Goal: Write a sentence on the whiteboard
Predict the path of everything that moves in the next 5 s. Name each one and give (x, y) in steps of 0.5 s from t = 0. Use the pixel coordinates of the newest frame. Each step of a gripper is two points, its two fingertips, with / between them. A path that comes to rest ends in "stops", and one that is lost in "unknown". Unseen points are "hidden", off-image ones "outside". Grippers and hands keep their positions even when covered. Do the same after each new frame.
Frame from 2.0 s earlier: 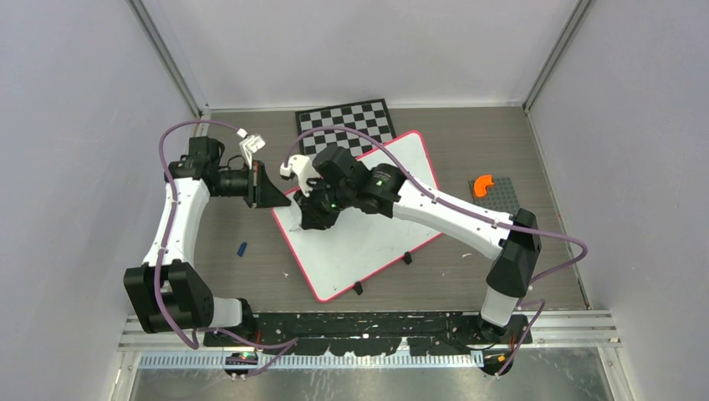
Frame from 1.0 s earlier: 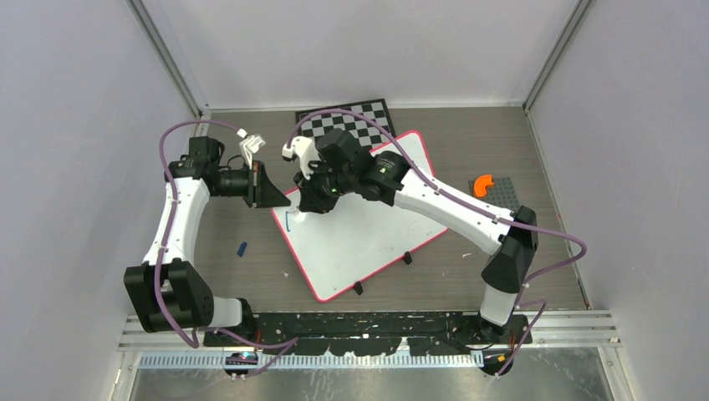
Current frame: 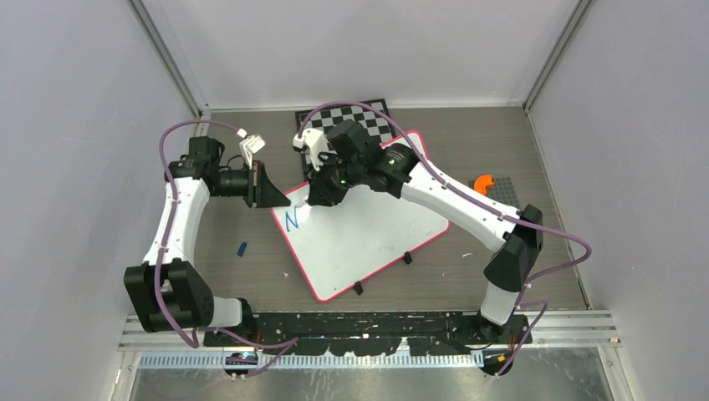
white marker pen: (311, 202) (314, 203) (318, 205) (321, 206) (324, 208) (328, 210) (328, 207) (325, 202) (332, 194) stops
robot's right gripper: (311, 200)/(313, 197) (317, 209)/(319, 207) (321, 211)/(322, 209) (323, 205)/(324, 202) (322, 204)/(324, 201) (326, 211)/(327, 209) (331, 201)/(333, 198) (324, 203)/(325, 201) (333, 194)/(334, 192) (337, 188)/(339, 186) (333, 192)/(335, 190)

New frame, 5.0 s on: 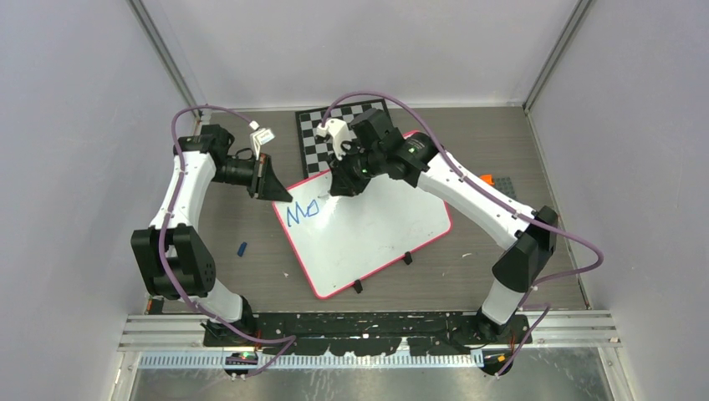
white marker pen: (333, 194) (333, 204) (339, 202) (341, 194) (343, 196) (343, 197) (344, 195) (343, 193) (343, 197) (348, 200) (356, 193)
robot's right gripper: (333, 192)/(334, 190) (335, 202)/(336, 200) (340, 200)/(342, 198) (340, 191)/(342, 189) (344, 196)/(345, 194) (344, 195)/(346, 192) (350, 191)/(352, 189) (345, 188)/(347, 185) (344, 198)/(345, 195) (350, 198)/(352, 196) (354, 192)/(356, 189)

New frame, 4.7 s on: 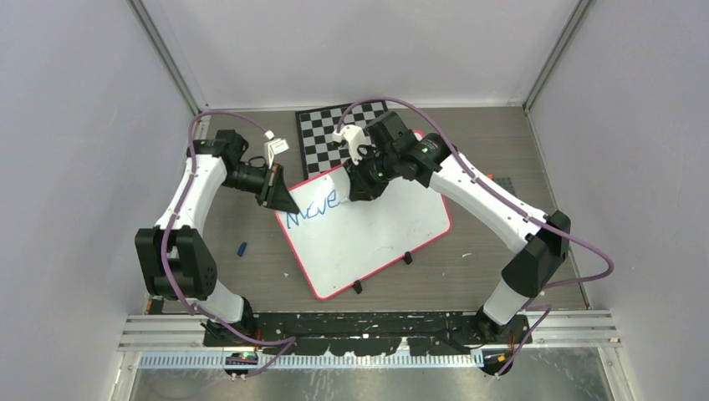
white marker pen: (352, 198) (360, 188) (363, 186) (362, 187) (363, 182) (366, 178) (363, 176) (364, 183) (366, 192) (366, 190) (367, 187)
robot's right gripper: (353, 197)/(355, 194) (360, 187)/(362, 185) (364, 185)/(366, 183) (363, 188)/(365, 186) (364, 180)/(367, 178) (368, 176)/(370, 174) (365, 175)/(367, 173) (363, 179)/(365, 178) (366, 192)/(368, 190) (360, 195)/(362, 193) (361, 189)/(363, 187)

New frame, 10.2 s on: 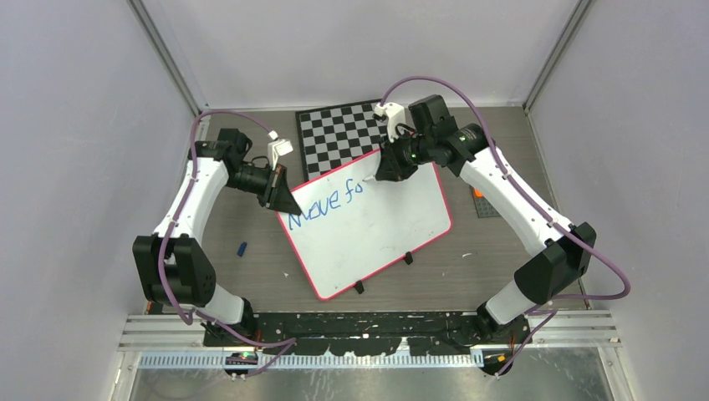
robot's left gripper: (302, 211)/(302, 212) (301, 211)/(302, 212) (302, 211)/(302, 212) (302, 211)/(302, 212) (302, 211)/(302, 212) (302, 211)/(302, 212) (302, 211)/(302, 212) (302, 211)/(302, 212) (299, 210)/(304, 214) (312, 191)/(318, 197) (329, 195)/(330, 195)

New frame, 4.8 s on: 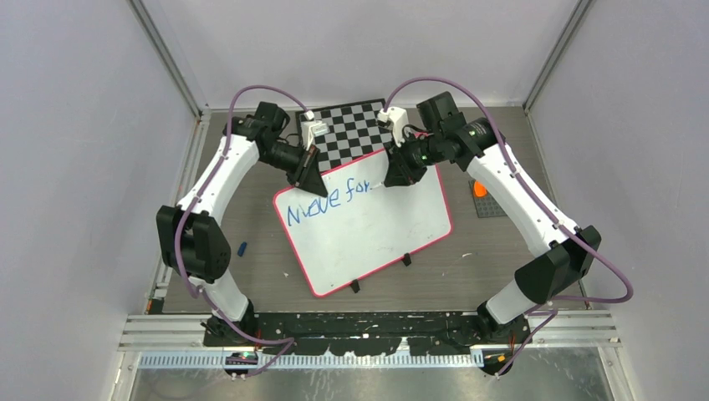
white marker pen: (387, 184) (390, 179) (389, 179) (389, 180) (391, 186) (392, 181) (393, 185) (394, 181) (393, 179) (403, 171) (403, 172)
robot's right gripper: (387, 183)/(389, 180) (391, 177)/(393, 175) (391, 174)/(393, 172) (390, 179)/(392, 176) (392, 184)/(394, 182) (393, 179)/(395, 177) (394, 182)/(396, 180) (395, 179)/(397, 177) (393, 176)/(395, 174) (404, 170)/(406, 168) (403, 170)/(406, 168)

